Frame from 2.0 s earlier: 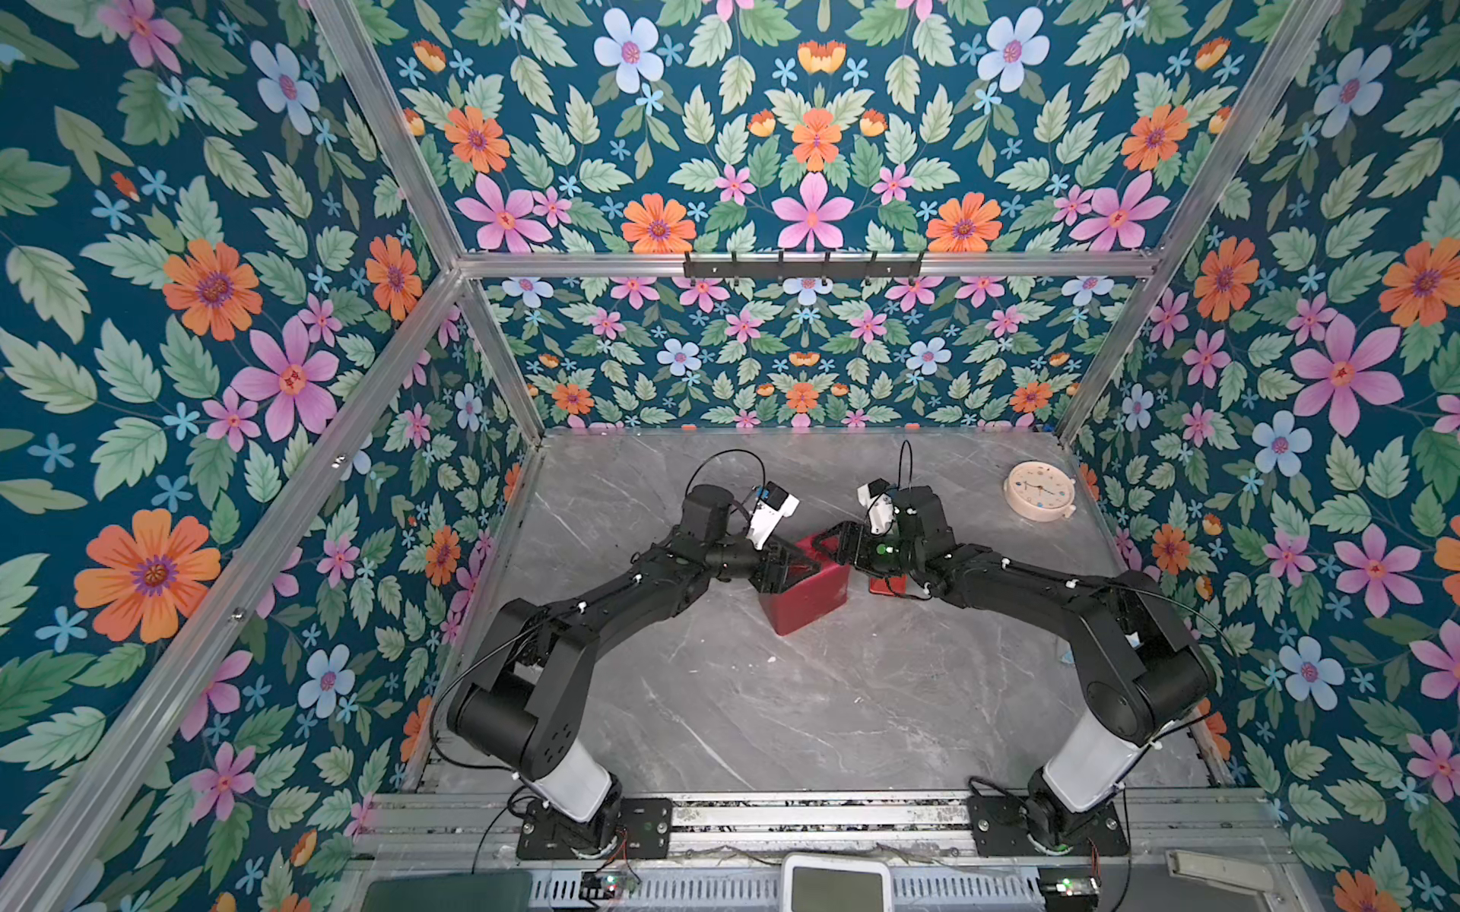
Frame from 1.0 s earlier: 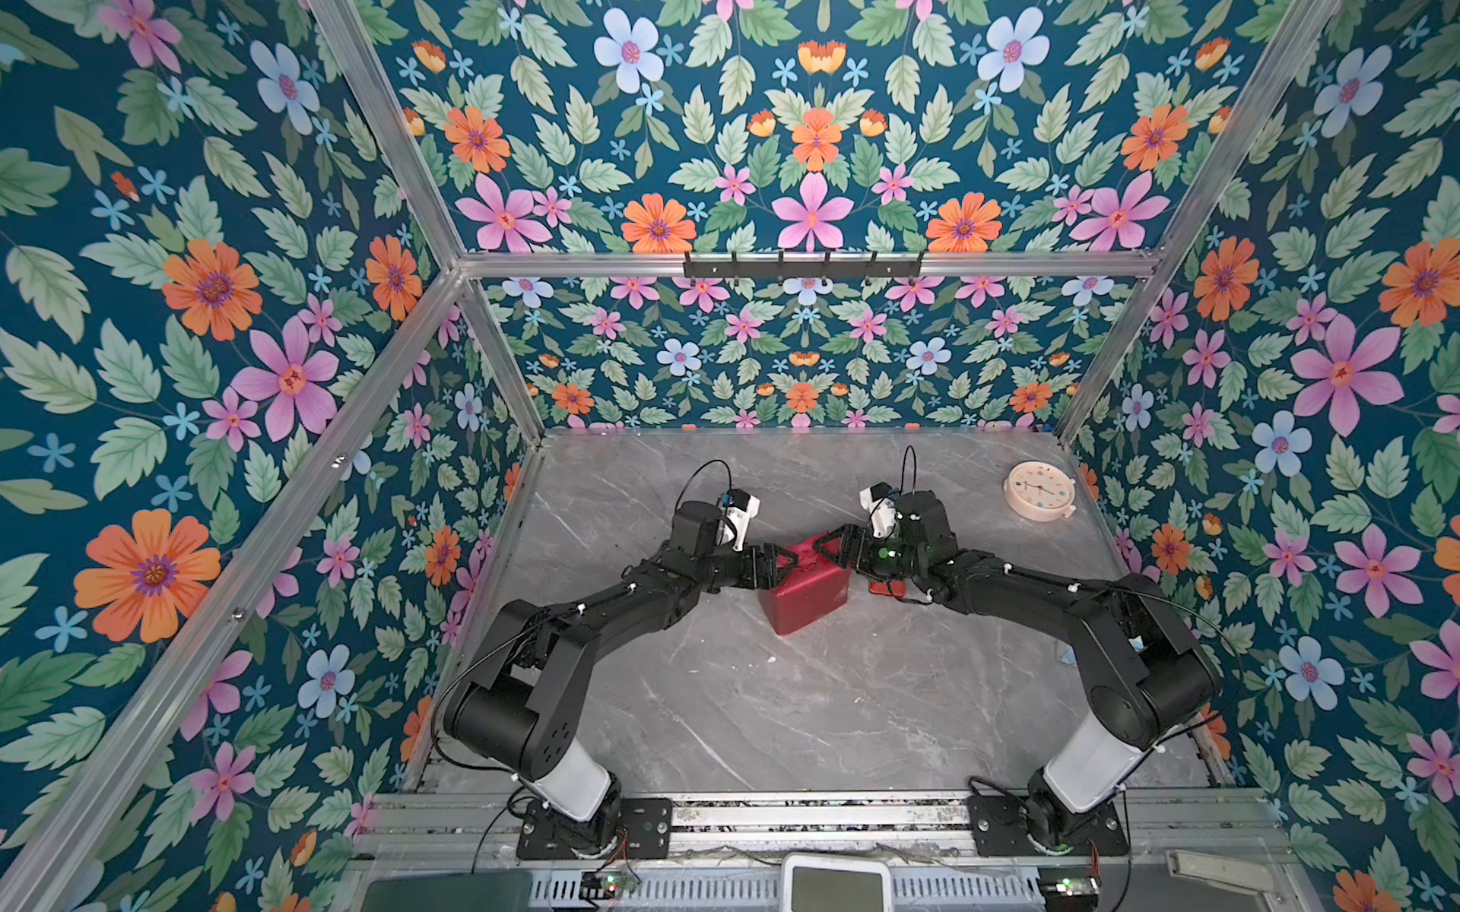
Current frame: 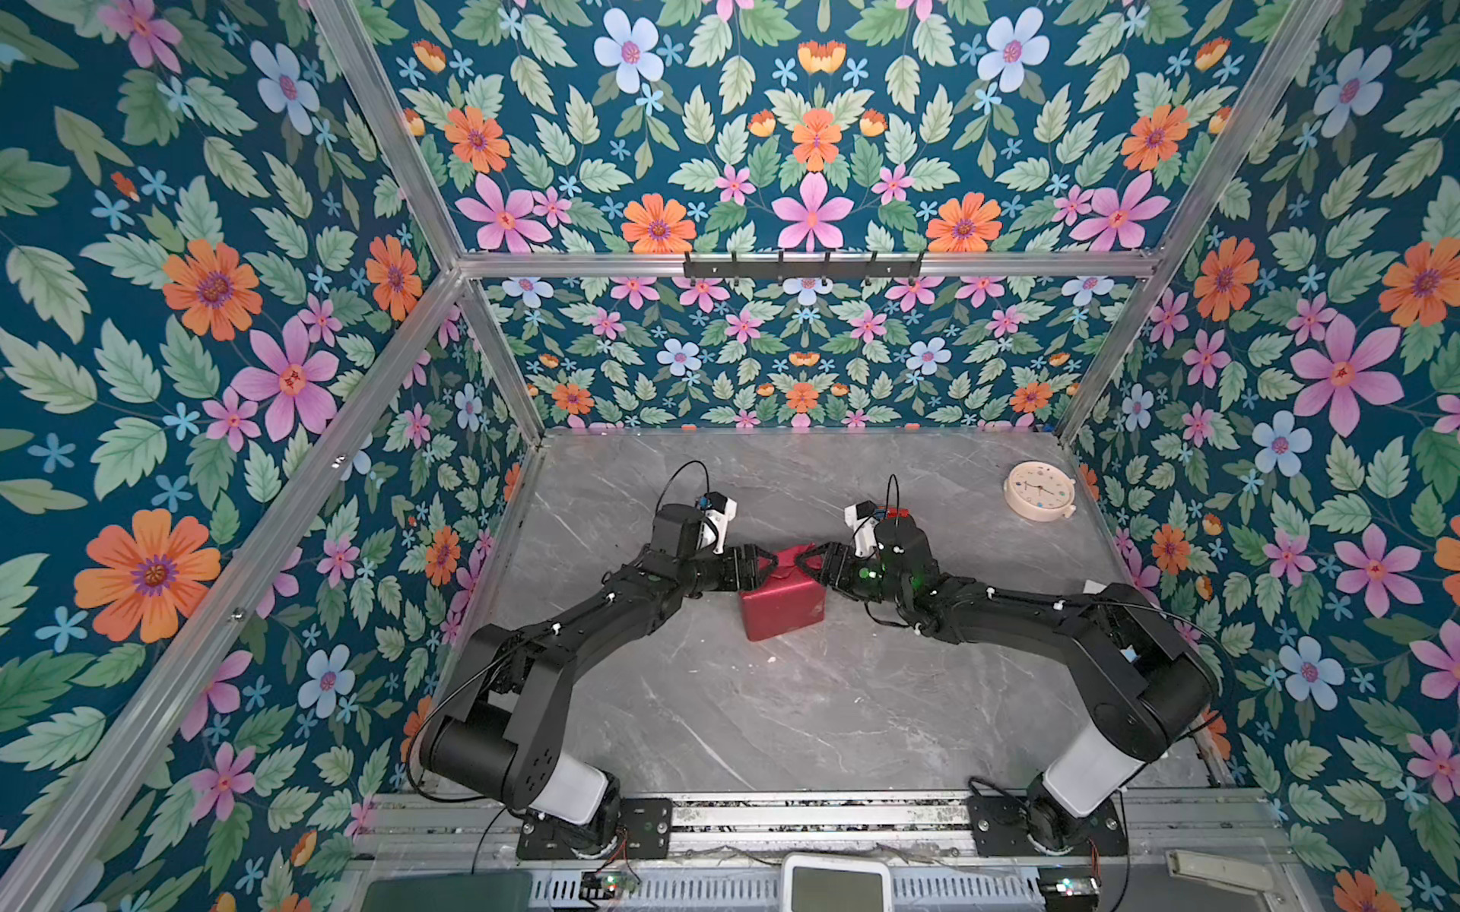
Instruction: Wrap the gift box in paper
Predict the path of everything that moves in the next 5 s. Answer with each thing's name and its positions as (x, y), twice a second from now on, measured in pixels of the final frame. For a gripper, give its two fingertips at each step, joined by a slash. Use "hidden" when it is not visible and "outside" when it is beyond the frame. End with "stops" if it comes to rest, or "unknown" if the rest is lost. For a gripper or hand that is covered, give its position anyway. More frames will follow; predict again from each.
robot's right gripper: (798, 560)/(816, 569) (803, 540)/(828, 550) (891, 529)/(911, 544) (896, 546)/(907, 558) (891, 554)/(899, 564) (887, 554)/(891, 560) (886, 554)/(888, 559) (885, 553)/(885, 553) (887, 543)/(888, 544) (886, 558)/(886, 559) (889, 560)/(889, 560)

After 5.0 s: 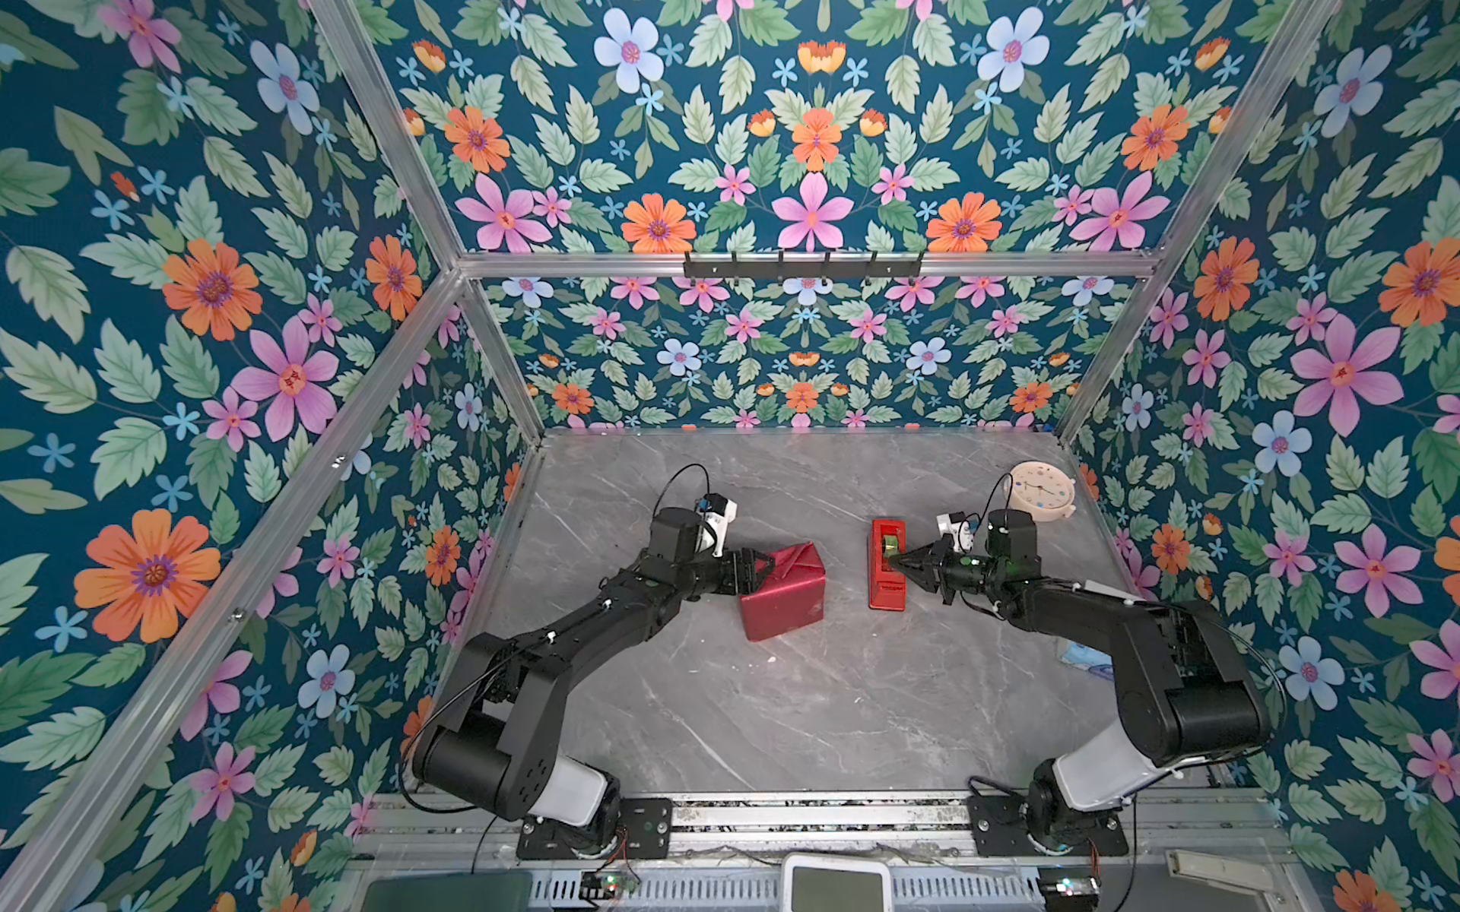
robot's right gripper: (889, 560)/(889, 560) (890, 575)/(890, 575) (888, 599)/(888, 599) (888, 610)/(888, 610) (886, 611)/(887, 612) (892, 607)/(893, 607) (900, 608)/(900, 608) (913, 620)/(913, 620) (926, 614)/(927, 614) (903, 562)/(915, 572) (906, 579)/(932, 592)

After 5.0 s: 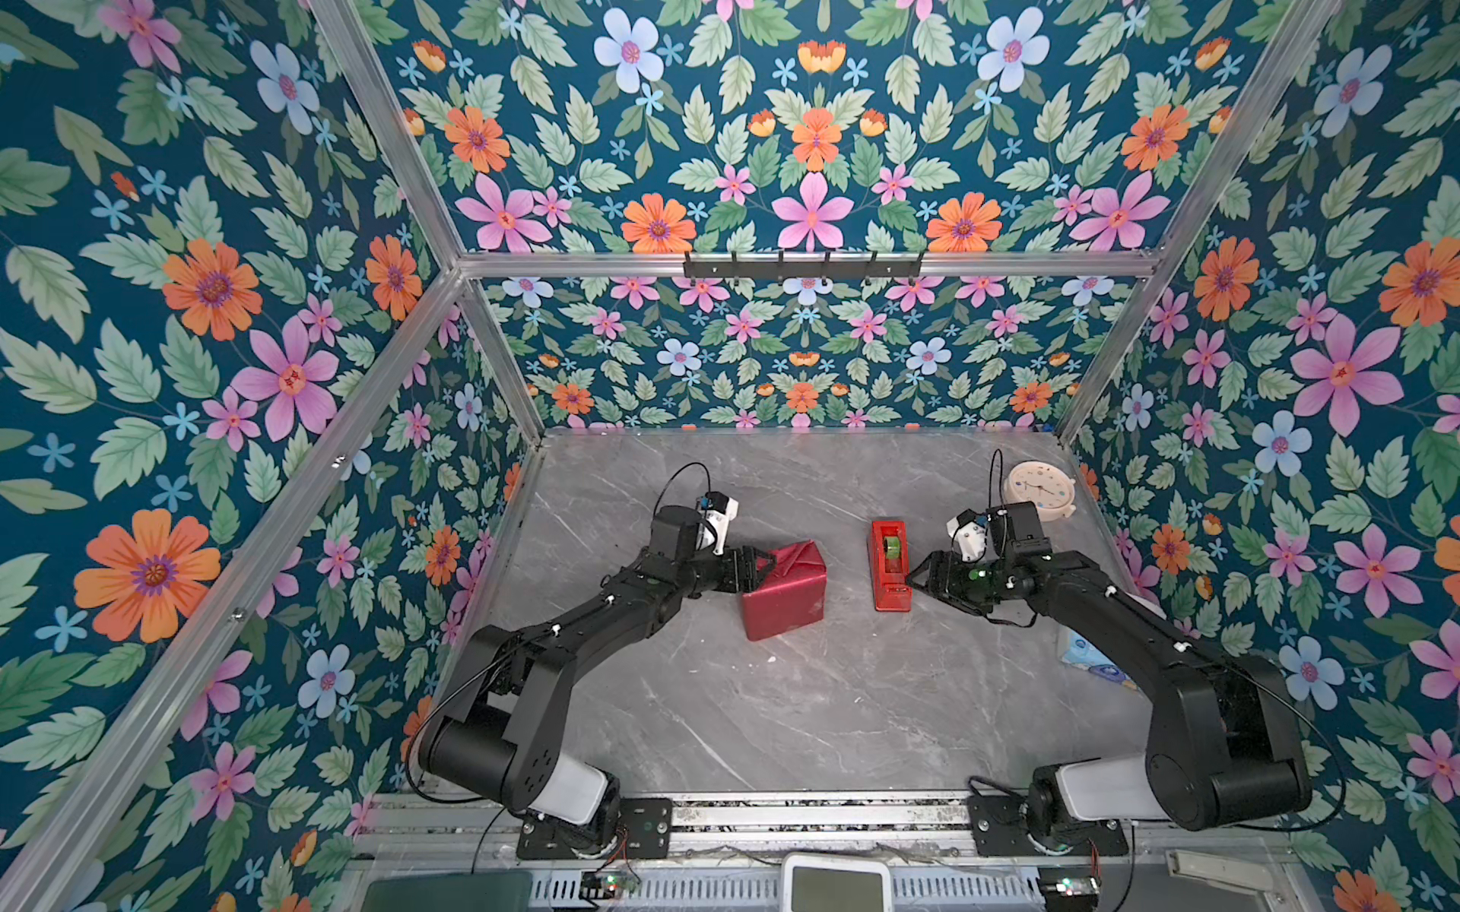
robot's right gripper: (906, 579)/(932, 592) (891, 556)/(905, 565) (883, 566)/(894, 575) (885, 569)/(890, 574) (886, 557)/(886, 557) (886, 557)/(886, 557) (890, 562)/(890, 563) (890, 534)/(890, 535) (889, 539)/(890, 540) (896, 555)/(896, 556) (895, 594)/(895, 595)

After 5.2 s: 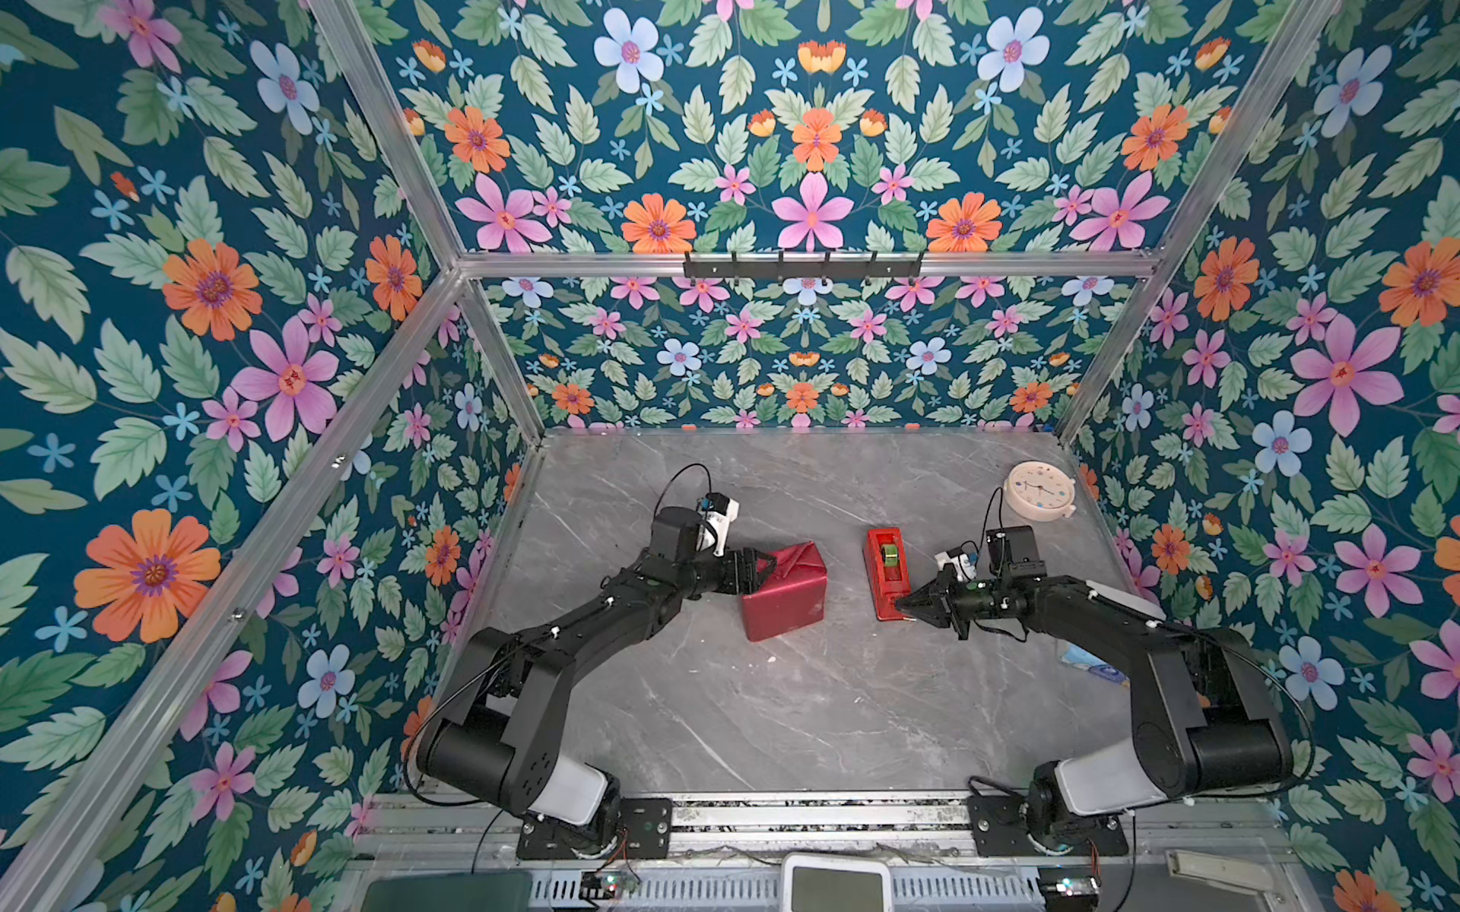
robot's right gripper: (895, 604)/(895, 604) (897, 614)/(898, 614) (898, 616)/(898, 616) (905, 619)/(905, 619) (842, 590)/(843, 591) (800, 570)/(800, 570) (785, 563)/(785, 563) (779, 567)/(779, 567) stops

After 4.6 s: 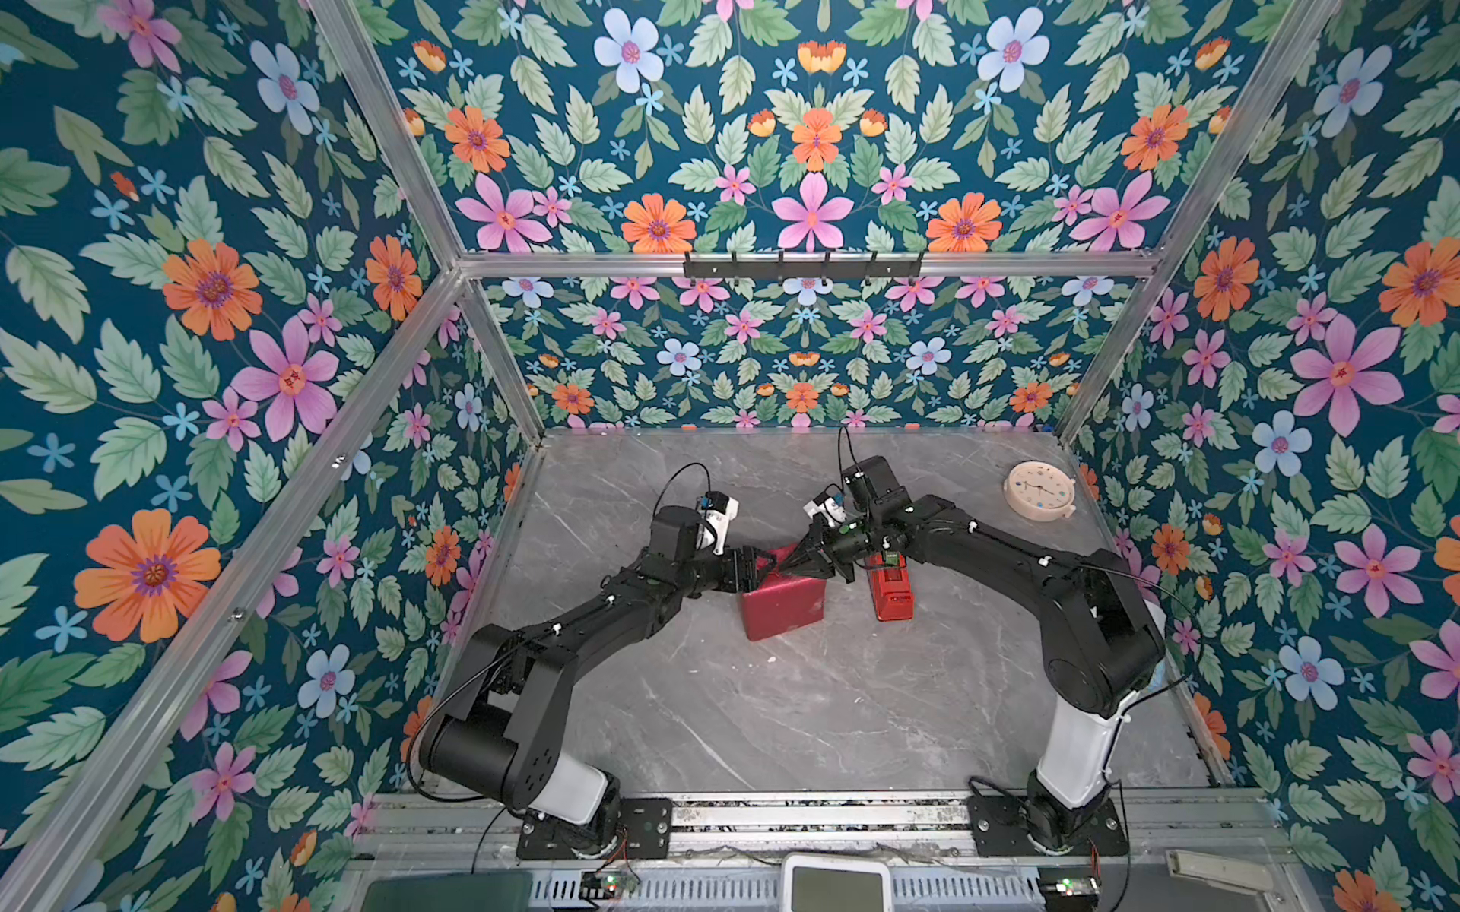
robot's right gripper: (779, 567)/(780, 568) (781, 576)/(782, 577) (781, 580)/(782, 580) (781, 579)/(782, 580) (781, 579)/(782, 579) (781, 574)/(782, 575) (780, 570)/(784, 574) (783, 576)/(787, 581) (787, 588)/(791, 593) (791, 602)/(791, 603) (790, 603)/(792, 605)

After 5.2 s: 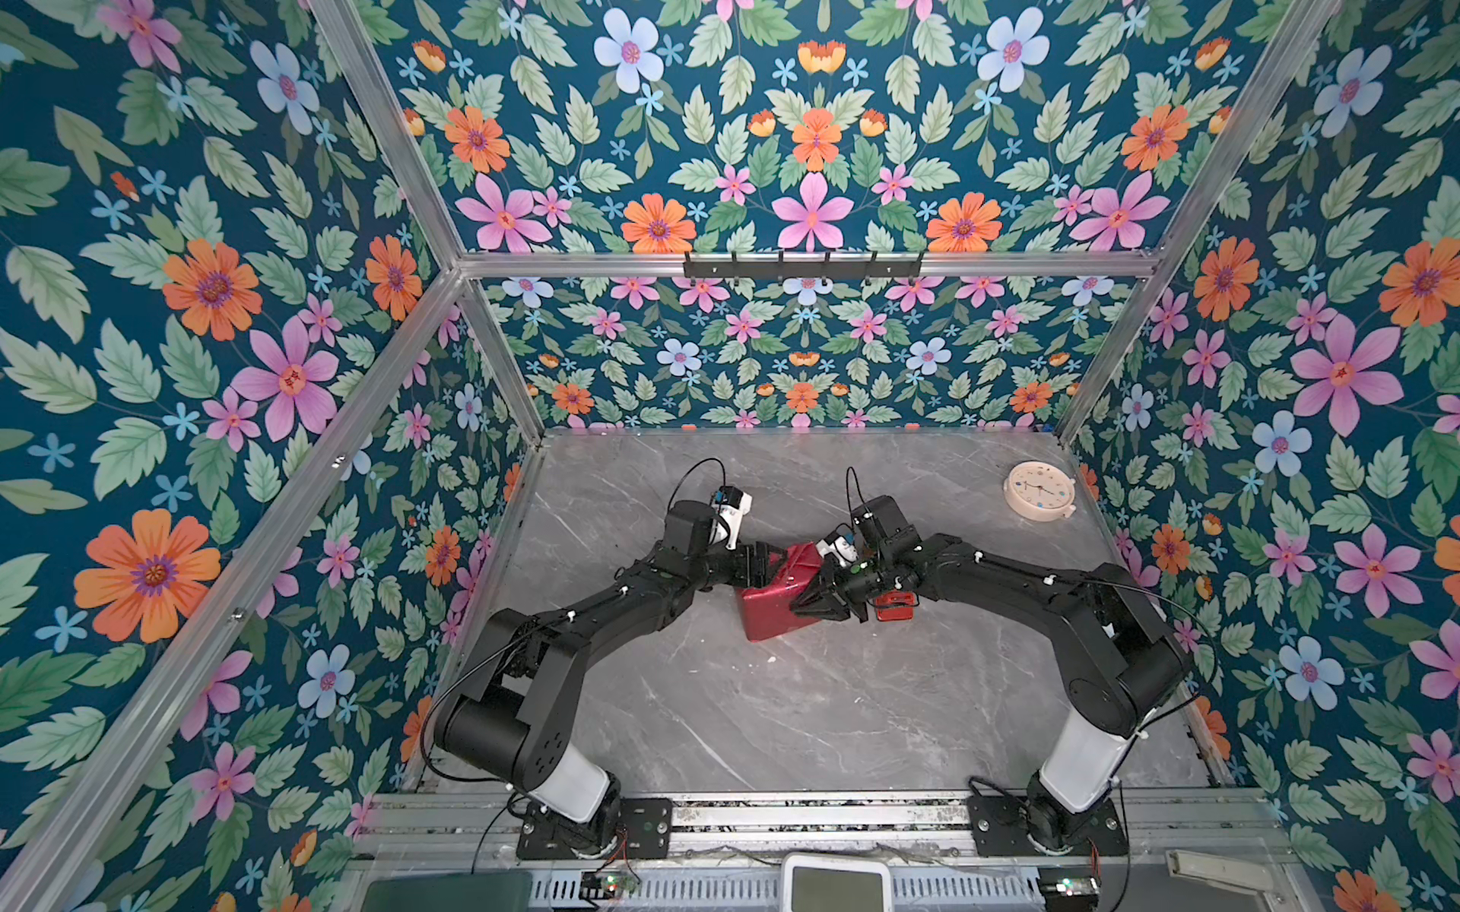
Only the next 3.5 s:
red wrapped gift box: (782, 593) (782, 593) (782, 593) (780, 591) (770, 570) (760, 538) stops
robot's left gripper: (750, 554)/(783, 558) (750, 552)/(786, 557) (745, 534)/(789, 539) (703, 541)/(752, 544) (672, 552)/(722, 548) (645, 544)/(699, 536) (560, 568)/(618, 554) (575, 560)/(630, 552)
robot's right gripper: (791, 606)/(795, 610) (820, 602)/(828, 608) (839, 596)/(857, 600) (791, 618)/(802, 617) (773, 562)/(781, 562) (867, 514)/(898, 517) (978, 566)/(1034, 577) (980, 560)/(1031, 570)

